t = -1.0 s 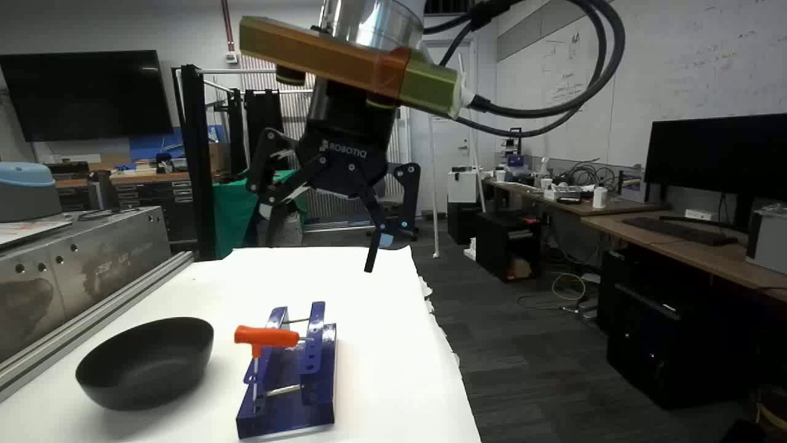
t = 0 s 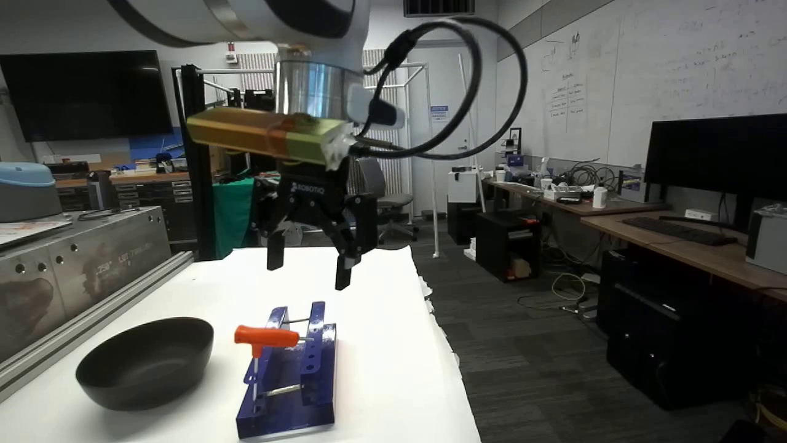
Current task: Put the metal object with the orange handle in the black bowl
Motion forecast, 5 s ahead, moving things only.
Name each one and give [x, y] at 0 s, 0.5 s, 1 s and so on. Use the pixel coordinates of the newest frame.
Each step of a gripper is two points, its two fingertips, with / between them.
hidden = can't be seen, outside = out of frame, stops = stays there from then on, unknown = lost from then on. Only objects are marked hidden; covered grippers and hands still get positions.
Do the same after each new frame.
orange-handled metal hex key: [262, 358] [259, 358] [243, 360] [229, 364] [221, 365] [221, 363] [221, 365] [221, 367] [219, 370] [219, 369] [220, 356]
gripper: [340, 290]/[278, 273] [312, 356]/[268, 335] [297, 380]/[255, 360] [299, 357]/[242, 353] [305, 335]/[232, 343] [291, 332]/[210, 344] [235, 340]/[151, 337] [249, 356]/[187, 363] [229, 381]/[210, 384] [227, 376]/[214, 379] [229, 356]/[215, 358]

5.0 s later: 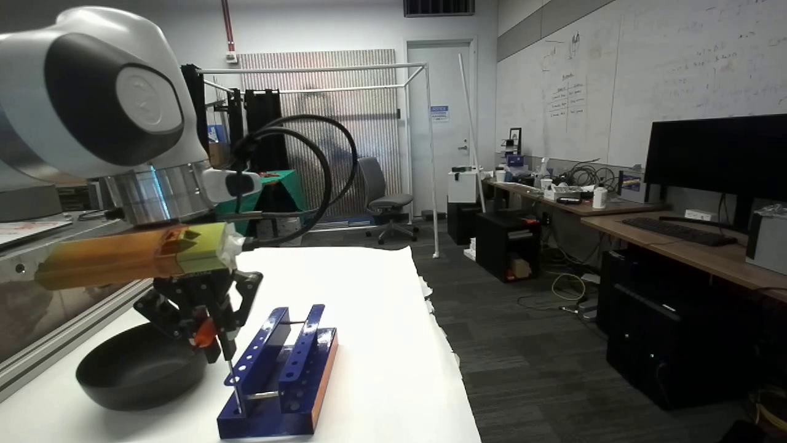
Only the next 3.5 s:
orange-handled metal hex key: [220, 356] [220, 322] [185, 281] [139, 298] [135, 323] [144, 329] [158, 340] [170, 348]
gripper: [229, 356]/[215, 358] [232, 320]/[218, 323] [199, 275]/[186, 276] [142, 298]/[128, 296] [143, 323]/[130, 321] [155, 331]/[143, 328] [181, 346]/[170, 342] [204, 349]/[169, 339]

